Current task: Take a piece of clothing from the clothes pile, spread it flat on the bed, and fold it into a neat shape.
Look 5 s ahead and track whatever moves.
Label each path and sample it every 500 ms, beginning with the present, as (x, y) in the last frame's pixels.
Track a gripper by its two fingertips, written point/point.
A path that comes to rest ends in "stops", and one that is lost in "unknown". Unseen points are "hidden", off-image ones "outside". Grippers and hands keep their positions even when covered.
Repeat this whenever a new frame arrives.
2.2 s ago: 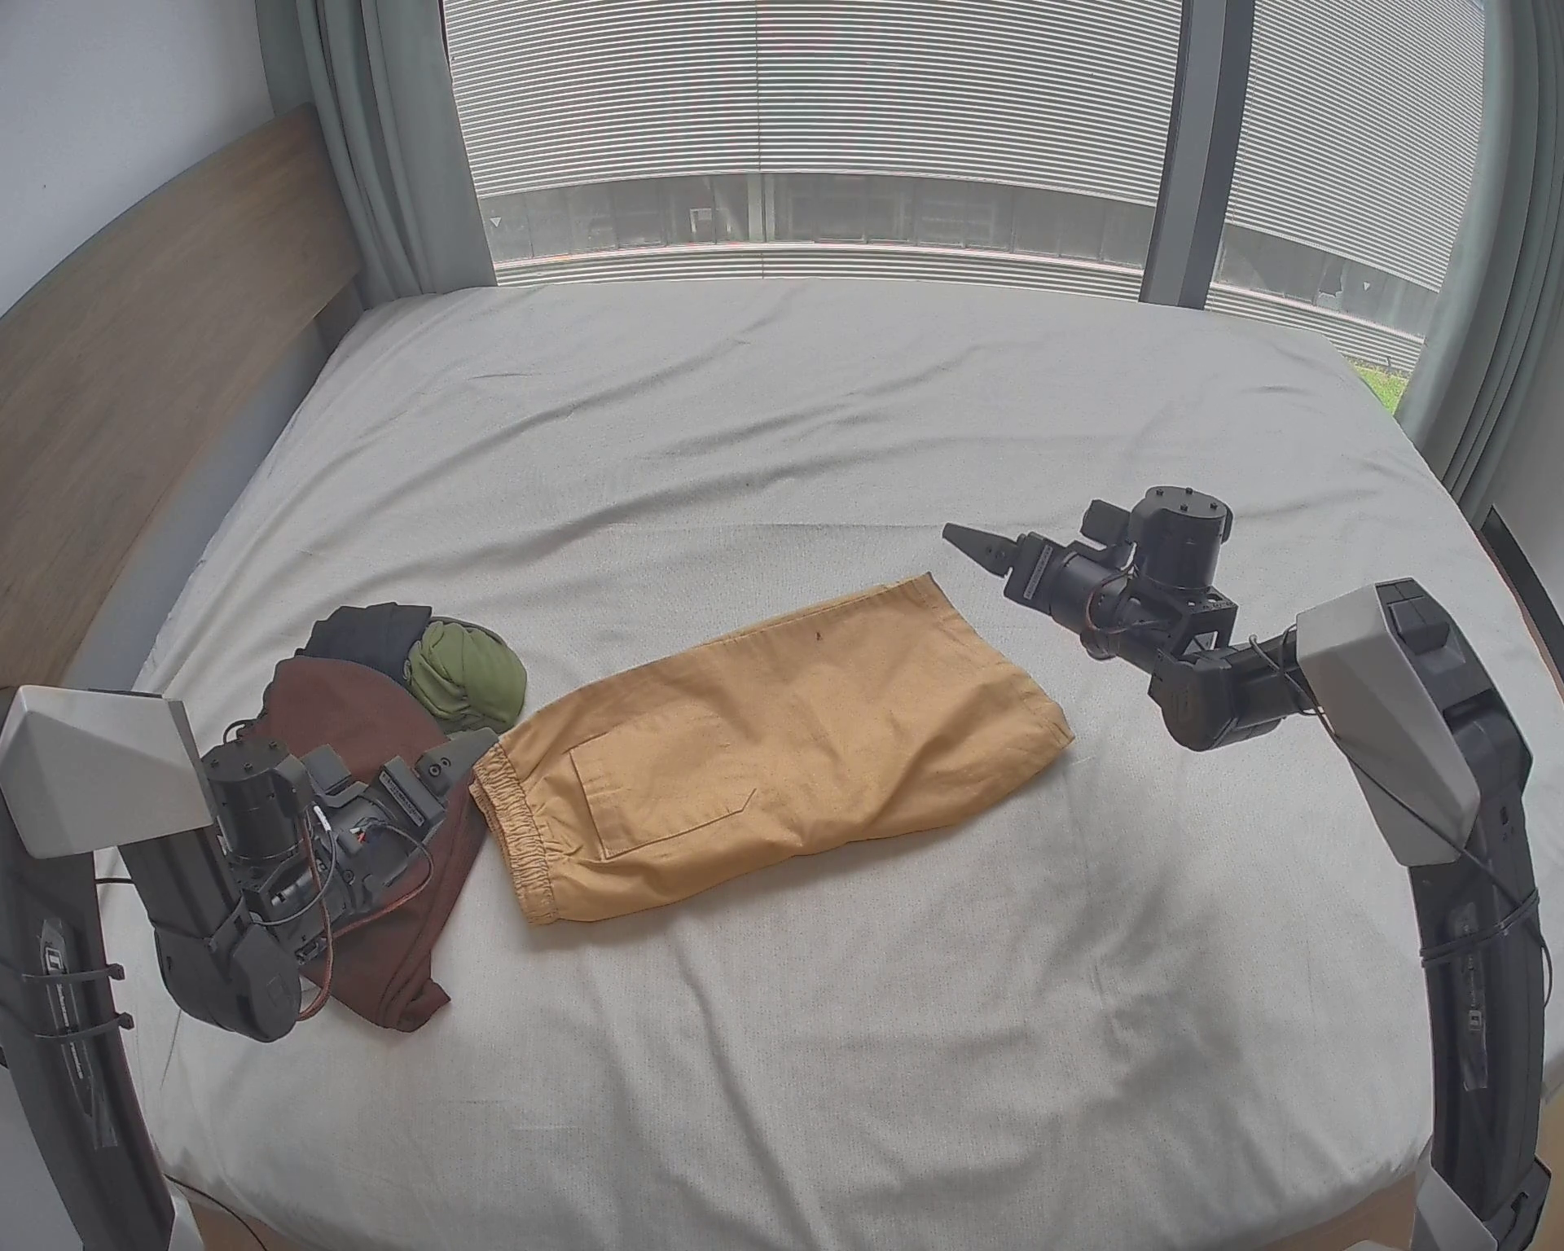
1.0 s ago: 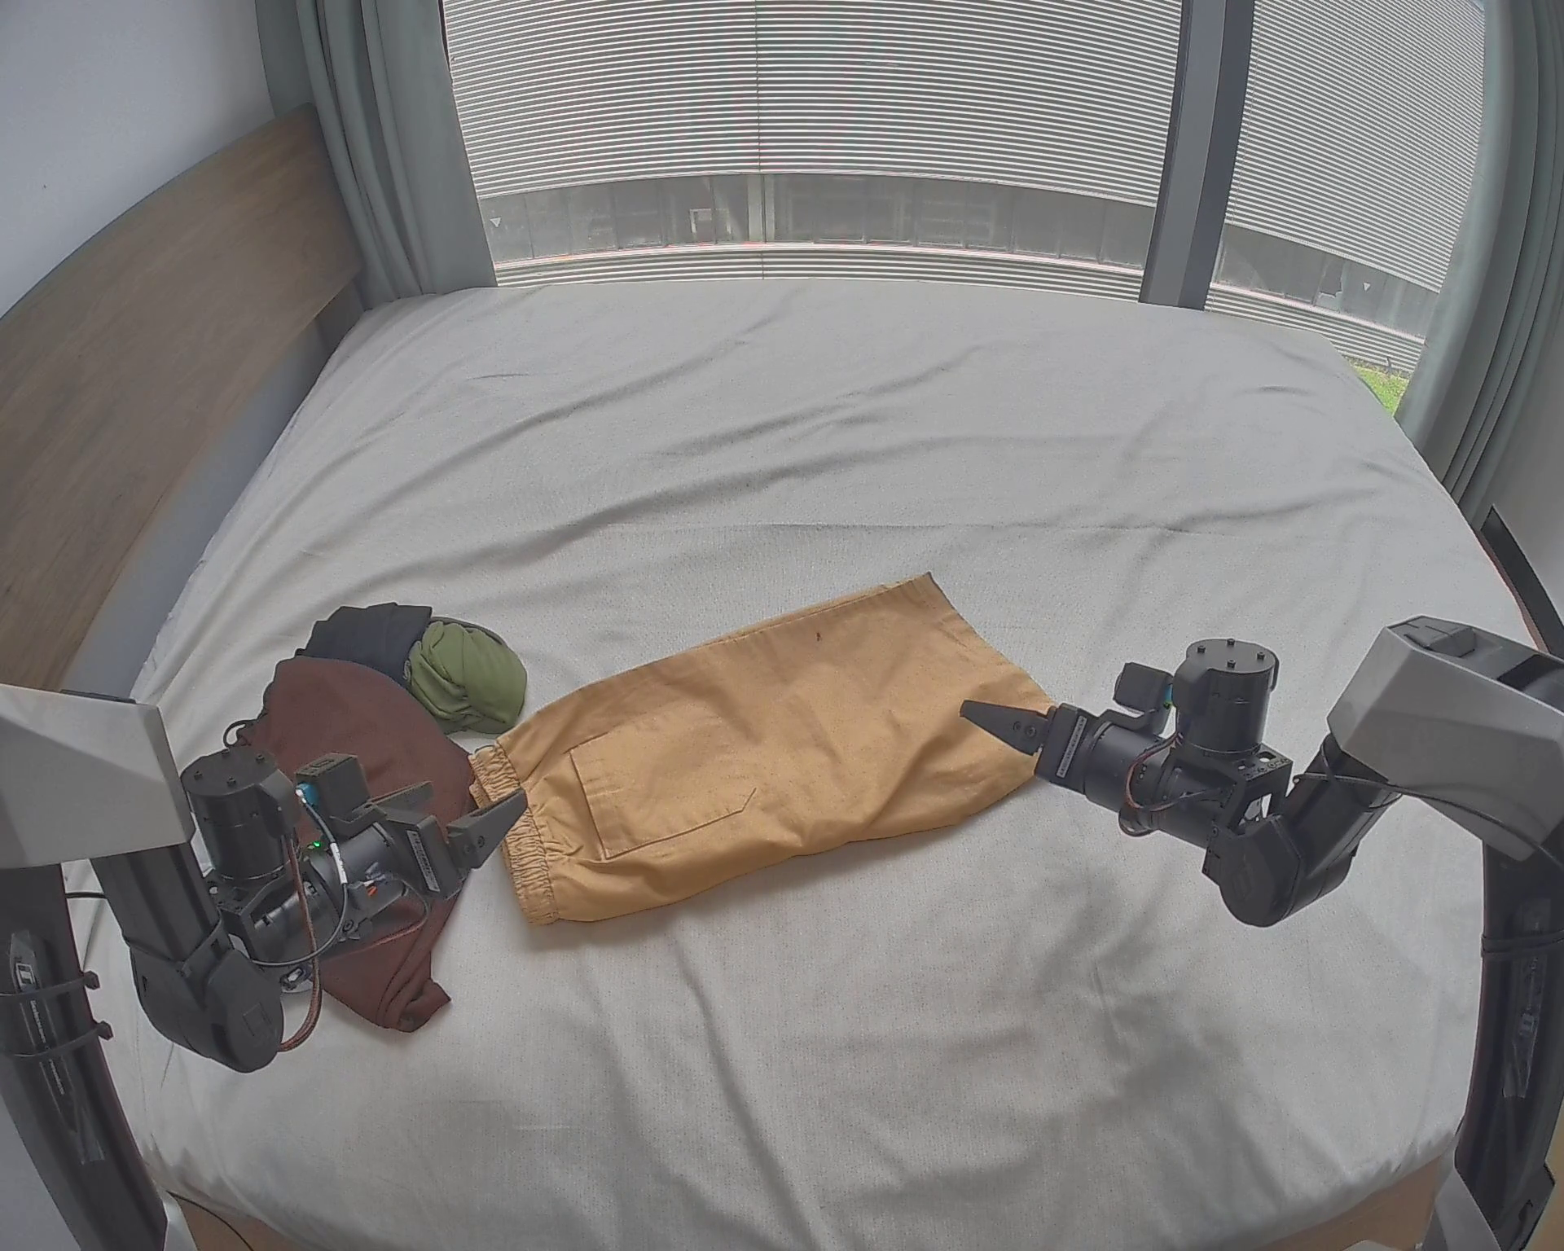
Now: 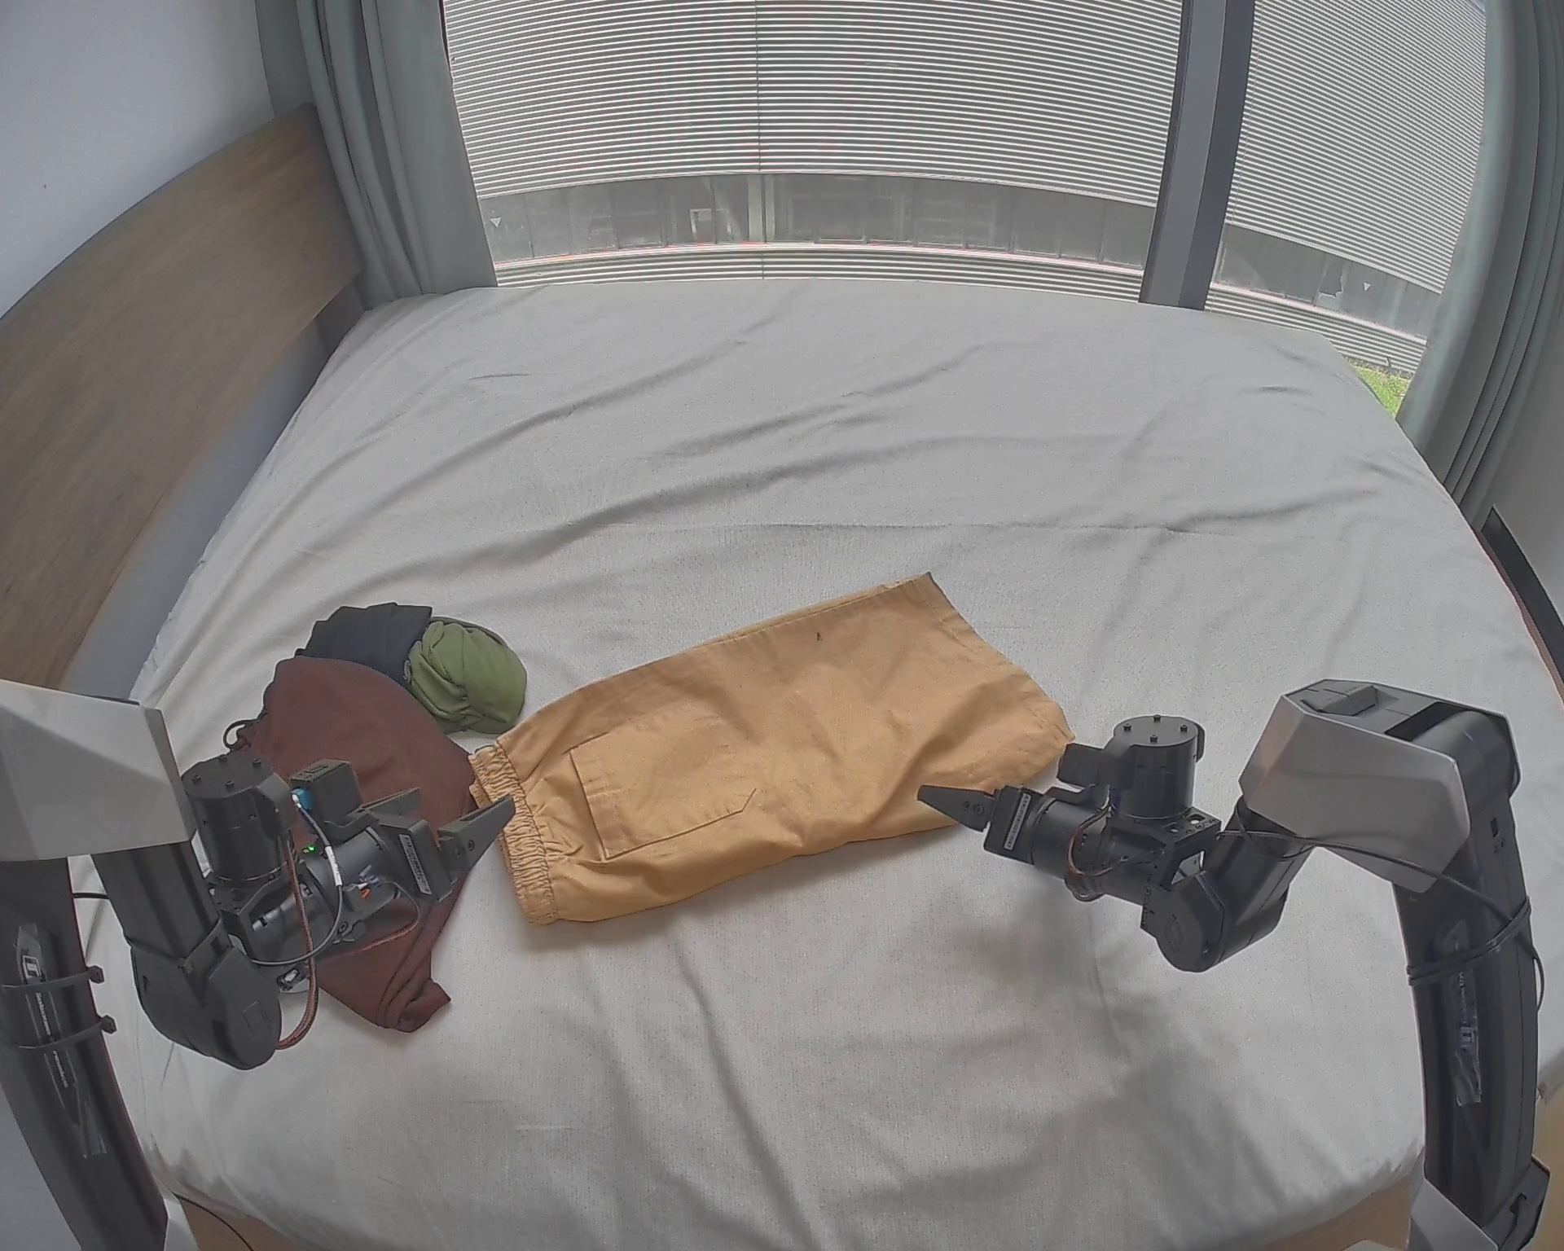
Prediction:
tan shorts: (770, 750) (770, 750) (770, 750) (770, 751) (776, 756) (795, 776) (832, 830) (872, 882) (880, 890) stops
robot's left gripper: (419, 792)/(507, 801) (418, 792)/(505, 801) (417, 792)/(505, 800) (418, 795)/(505, 803) (420, 801)/(507, 809) (420, 809)/(507, 817) (420, 811)/(506, 818) (418, 811)/(504, 818) (419, 813)/(504, 820) (422, 820)/(508, 827) (448, 847)/(535, 858)
robot's right gripper: (925, 787)/(993, 810) (886, 778)/(955, 806) (856, 751)/(923, 783) (853, 745)/(918, 780) (889, 776)/(893, 778) (918, 803)/(923, 804) (952, 885)/(957, 886) (1004, 943)/(1010, 944) (1000, 966)/(1017, 968) (961, 1027)/(1050, 1025) (934, 951)/(1022, 949)

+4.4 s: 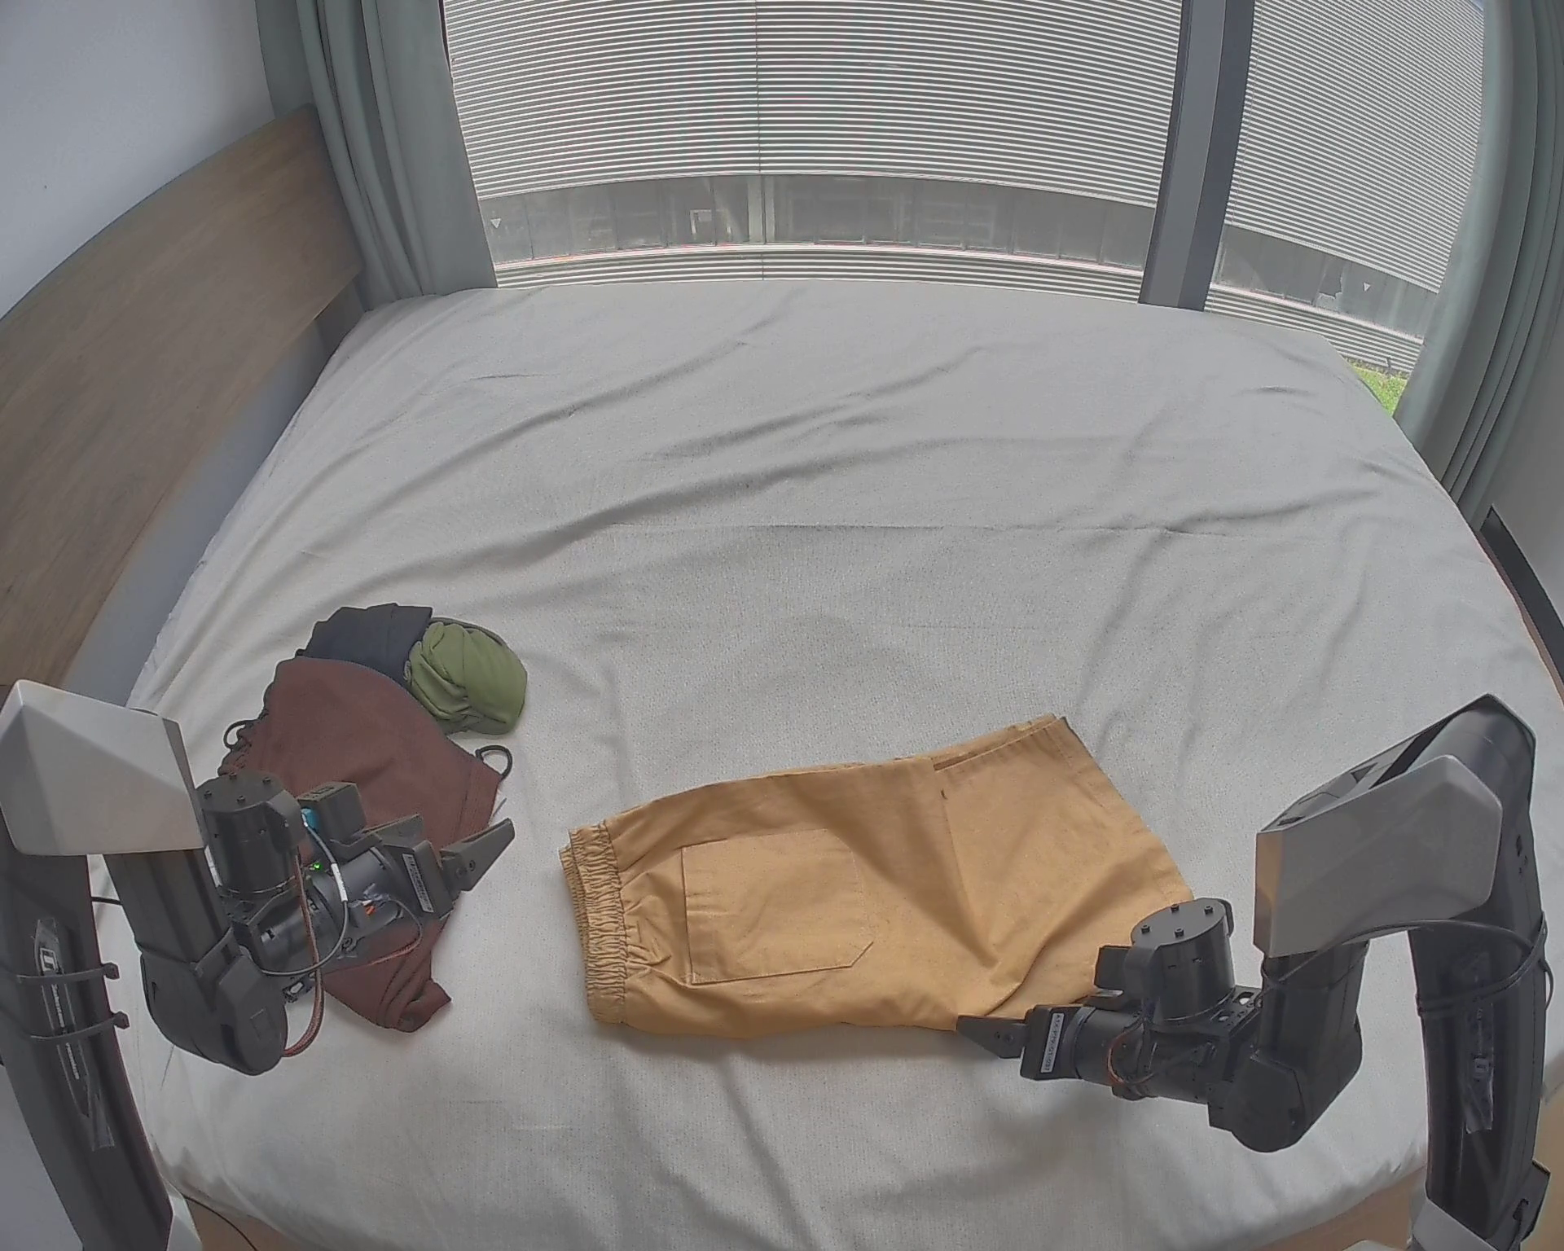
tan shorts: (882, 892) (882, 892) (882, 892) (882, 892) (882, 892) (882, 892) (882, 892) (881, 892) (870, 892) (839, 894) (802, 896)
robot's left gripper: (421, 818)/(506, 825) (438, 838)/(525, 848) (498, 846)/(582, 853) (535, 891)/(614, 885) (556, 920)/(631, 905) (574, 931)/(650, 917) (608, 941)/(679, 916) (620, 933)/(670, 914) (615, 922)/(624, 918) (572, 900)/(581, 895) (518, 889)/(526, 883)
robot's right gripper: (964, 1017)/(1052, 1017) (941, 993)/(1030, 988) (976, 734)/(1048, 763) (1030, 676)/(1092, 716) (1030, 678)/(1091, 718) stops

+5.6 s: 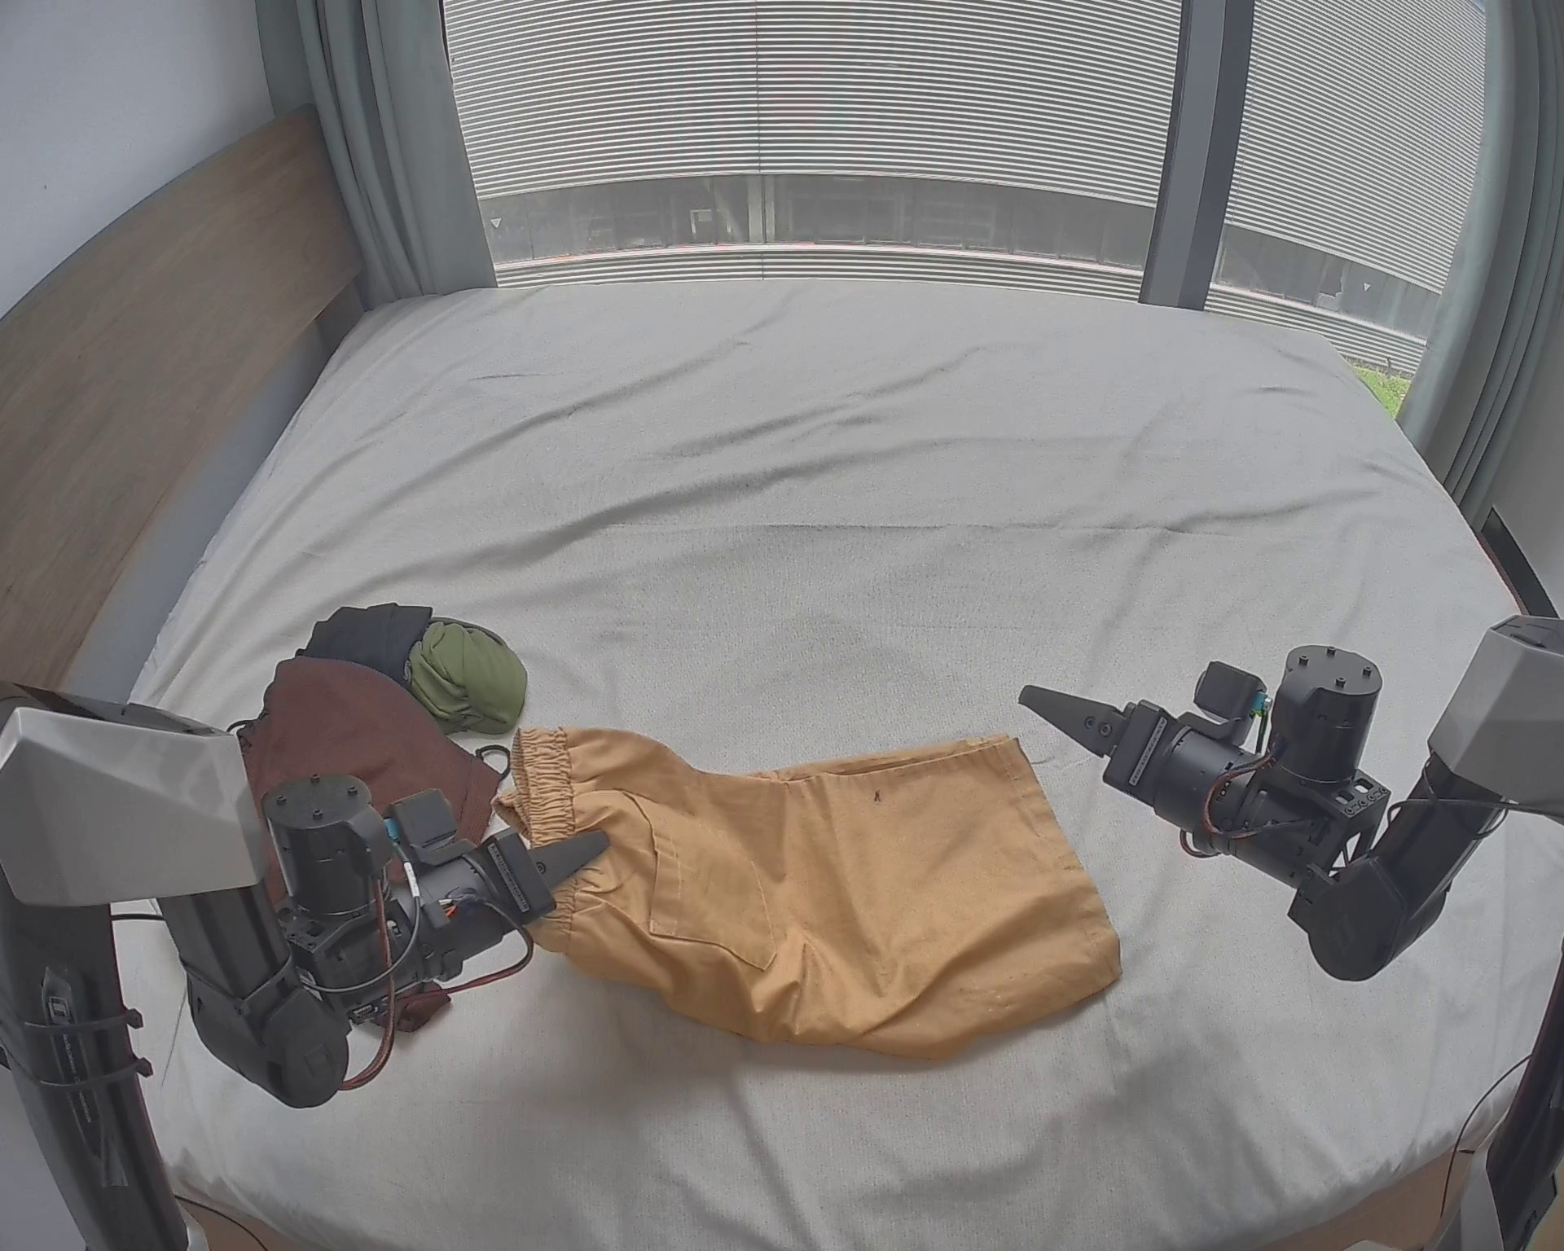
tan shorts: (824, 892) (858, 890) (892, 887) (913, 887) (929, 887) (937, 889) stops
robot's left gripper: (592, 843)/(600, 838) (670, 828)/(680, 824) (754, 828)/(763, 824) (841, 806)/(851, 800) (916, 830)/(926, 825) (940, 848)/(950, 844) (926, 854)/(971, 835) (898, 831)/(972, 800) (784, 855)/(857, 828) (581, 836)/(624, 816) (501, 834)/(571, 898)
robot's right gripper: (1029, 689)/(1090, 727) (1036, 678)/(1096, 715) (1054, 663)/(1113, 703) (1105, 617)/(1160, 662) (1116, 606)/(1170, 652) (1117, 605)/(1171, 651) (1117, 605)/(1170, 651) (1116, 610)/(1170, 656) (1110, 628)/(1165, 673) (1094, 645)/(1150, 688) (1081, 697)/(1146, 723)

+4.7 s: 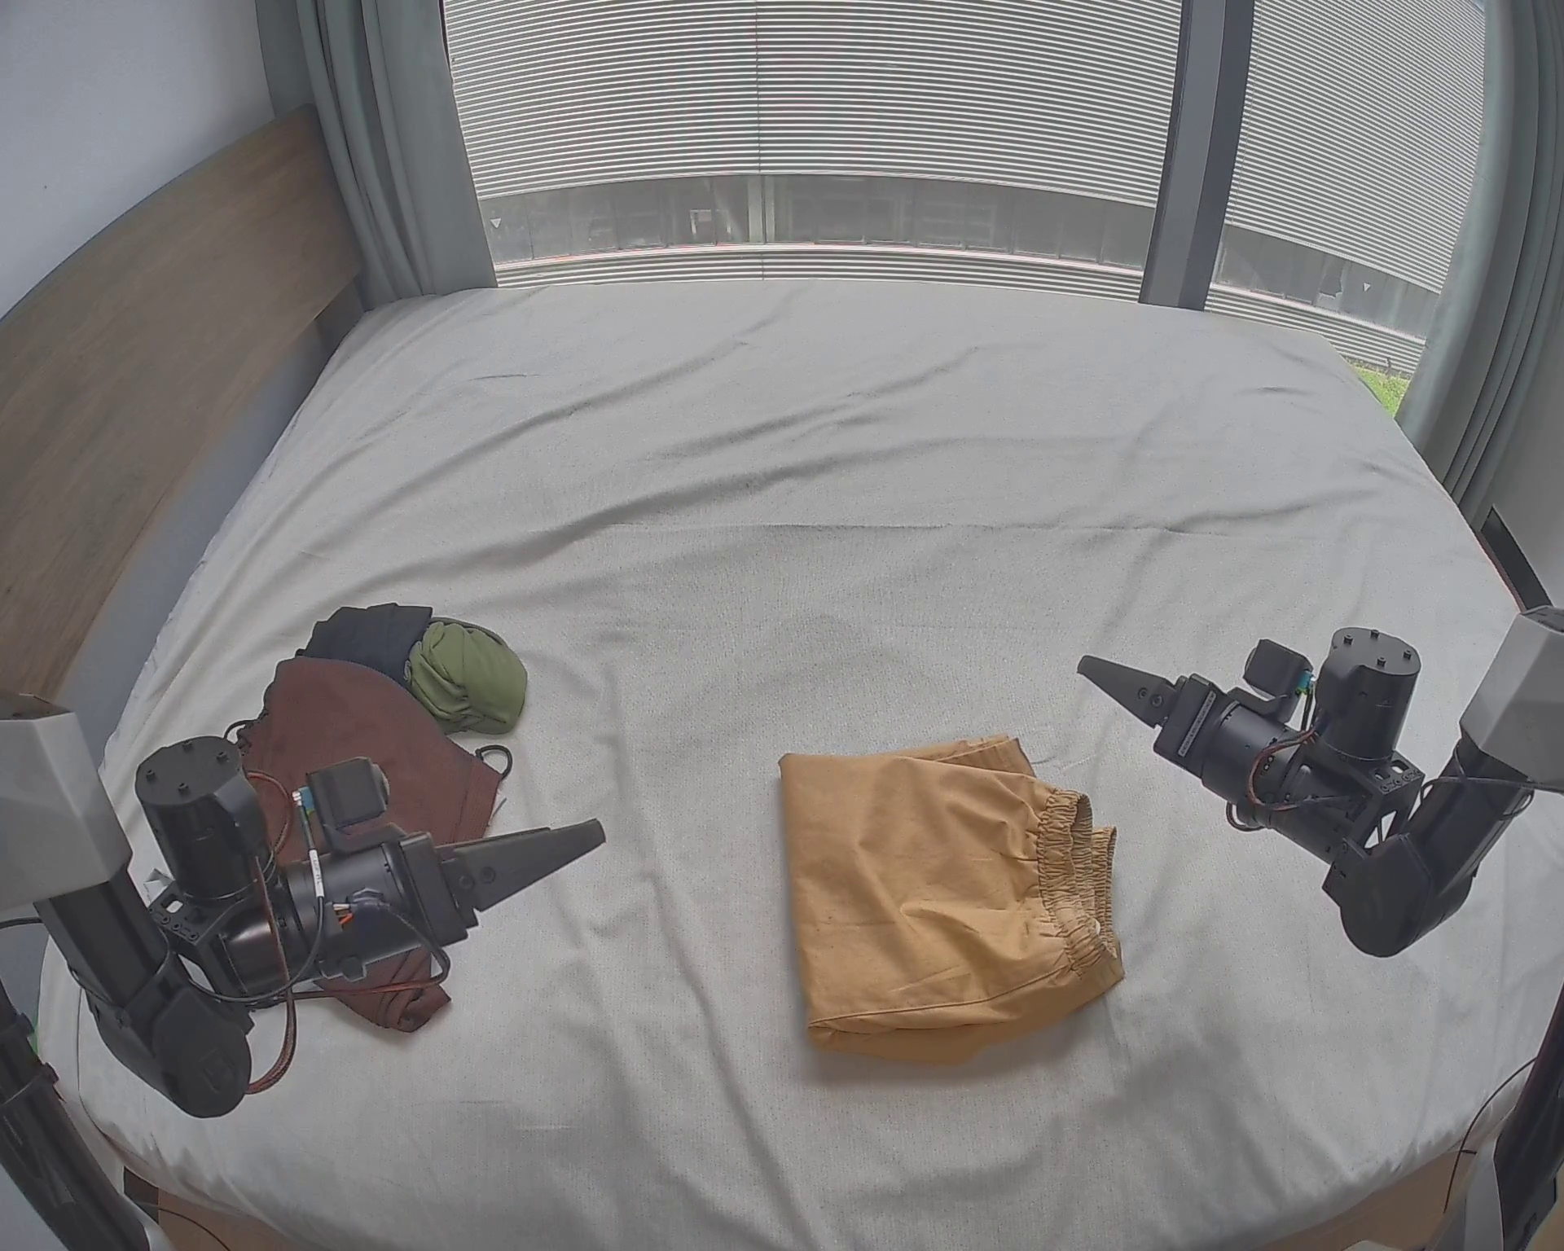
tan shorts: (943, 897) (943, 897) (943, 897) (943, 897) (942, 897) (942, 897) (941, 897) (929, 889) (916, 882) (900, 846) (879, 767)
robot's left gripper: (547, 832)/(595, 831) (480, 854)/(555, 943) (478, 911)/(550, 994) (481, 926)/(552, 1009) (481, 934)/(553, 1017) (480, 935)/(552, 1019) (478, 939)/(550, 1022) stops
robot's right gripper: (1087, 659)/(1146, 698) (1077, 726)/(1145, 748) (1063, 863)/(1136, 873) (1043, 930)/(1116, 938) (1011, 927)/(1077, 951) (984, 923)/(1047, 948) (980, 929)/(1044, 953) (1009, 941)/(1020, 945) (989, 911)/(1000, 917) (965, 843)/(974, 847) (945, 710)/(952, 714)

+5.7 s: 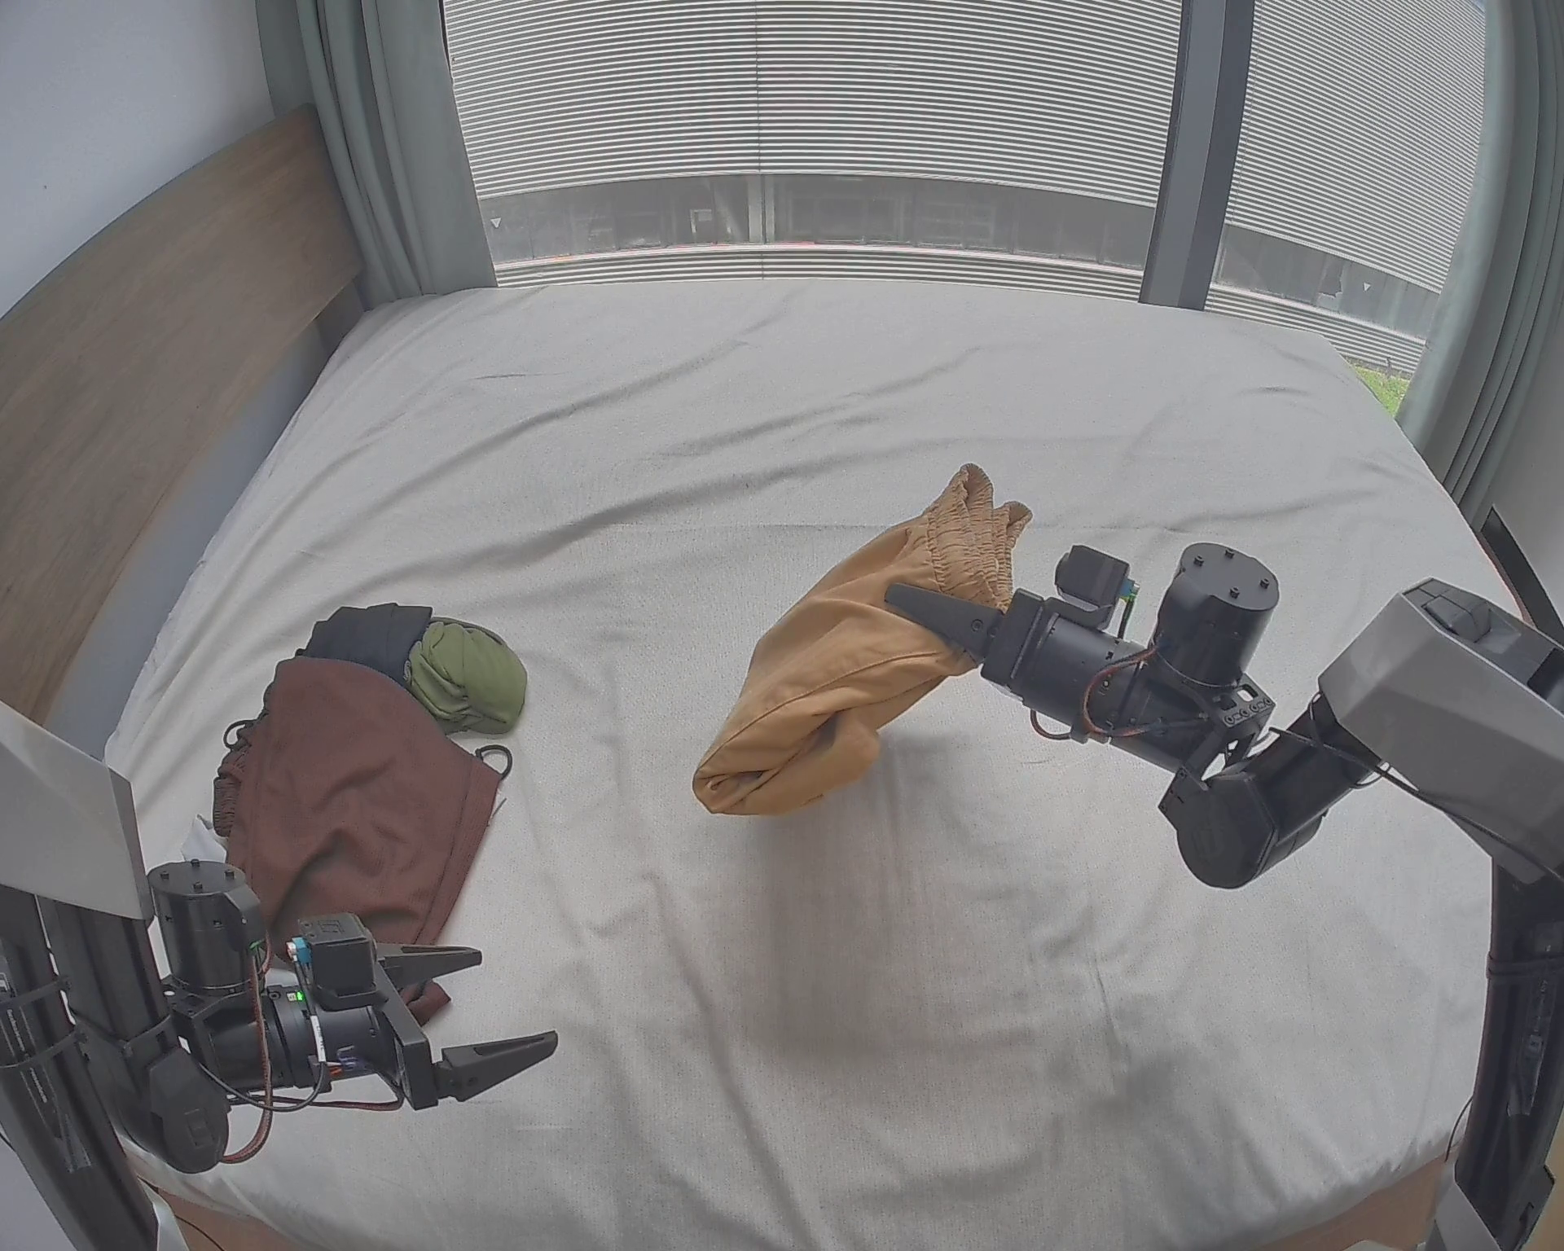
tan shorts: (848, 657) (836, 672) (824, 687) (833, 721) (863, 744) stops
robot's left gripper: (479, 956)/(550, 1039) (480, 957)/(551, 1040) (481, 961)/(552, 1044) (481, 962)/(551, 1044) (482, 962)/(552, 1044) (483, 961)/(553, 1043) (483, 958)/(553, 1041) (480, 956)/(550, 1038) (480, 951)/(549, 1034) (478, 850)/(548, 925) (558, 782)/(629, 899)
robot's right gripper: (893, 588)/(901, 594) (867, 552)/(876, 560) (839, 553)/(848, 560) (887, 710)/(896, 714) (919, 761)/(936, 769) (995, 710)/(1040, 733) (987, 620)/(1033, 644) (893, 728)/(950, 740) (894, 761)/(953, 770) (977, 588)/(1034, 611) (1287, 429)/(1304, 468)

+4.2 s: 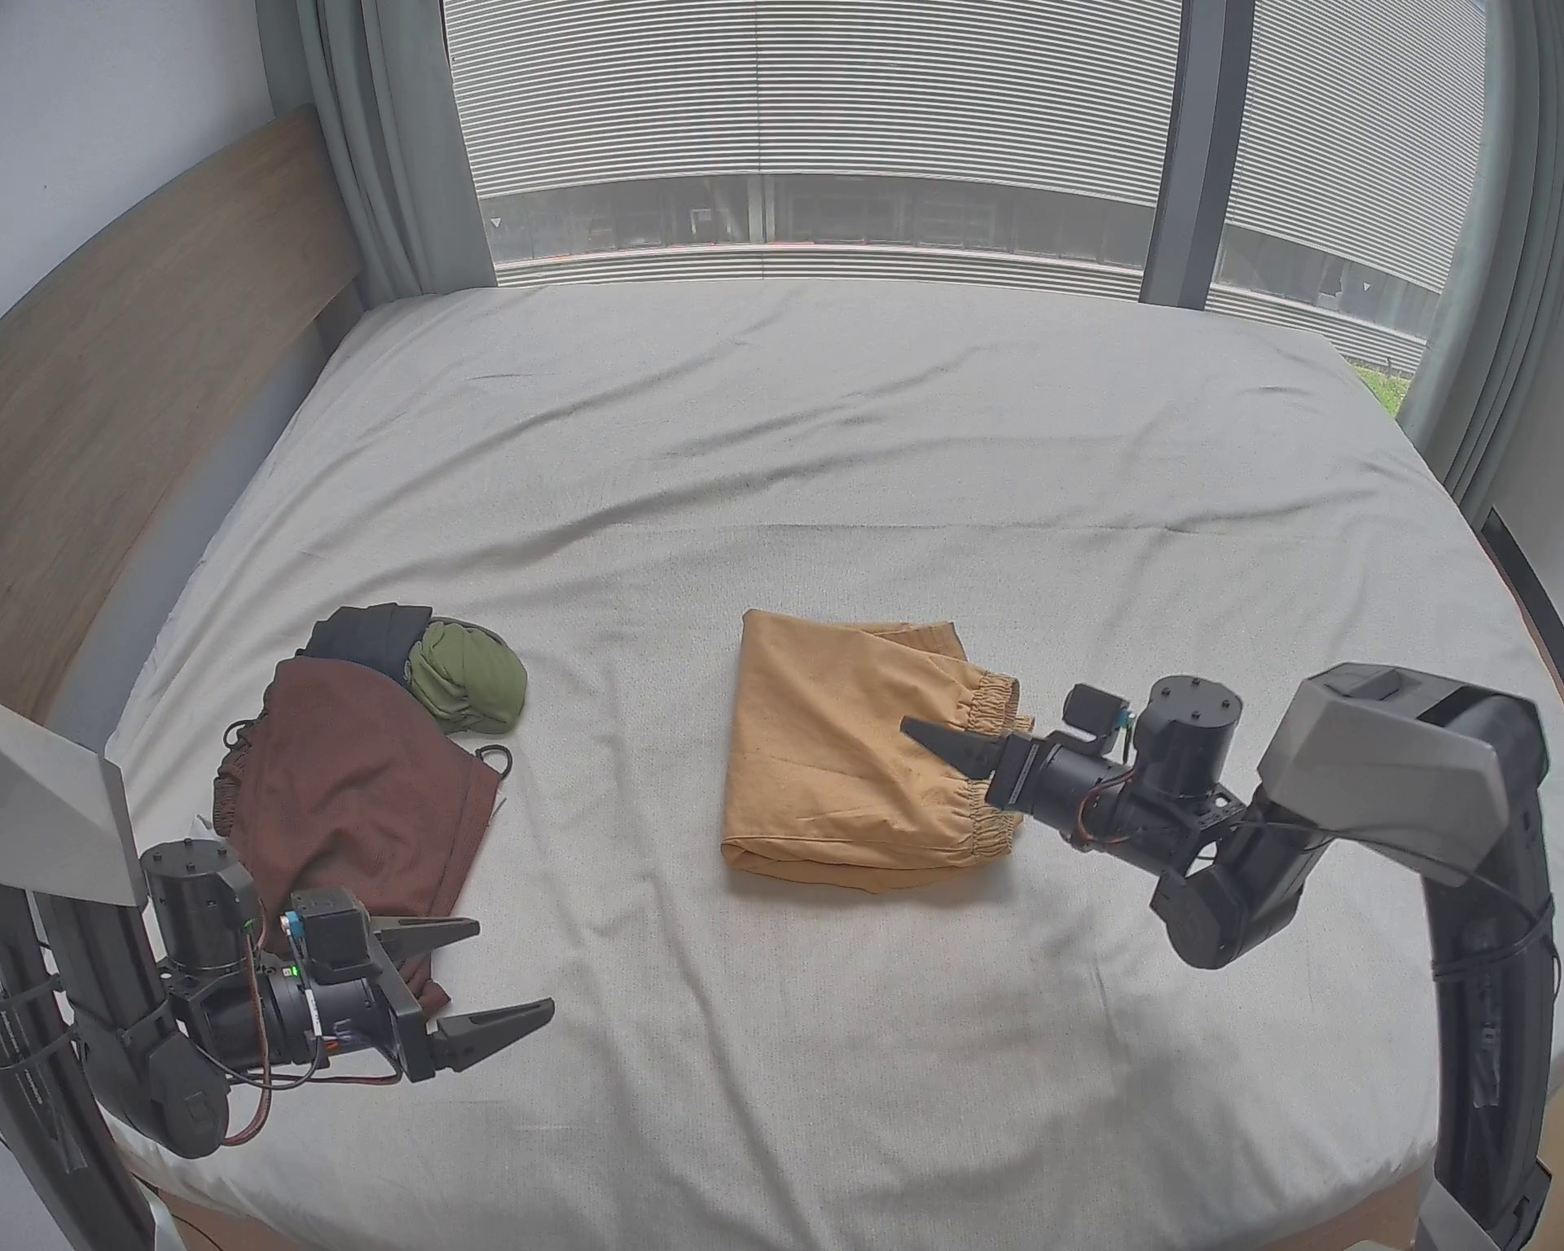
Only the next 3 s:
robot's left gripper: (477, 931)/(547, 1011) (499, 800)/(569, 885) (560, 785)/(632, 924) (339, 847)/(381, 999) (184, 1036)/(245, 1170) (85, 1039)/(192, 1125) (75, 1048)/(189, 1118)
robot's right gripper: (906, 725)/(965, 736) (1070, 493)/(1117, 527) (1469, 473)/(1447, 495) outside (1541, 983)/outside (1495, 1025)/outside (1489, 1029)/outside

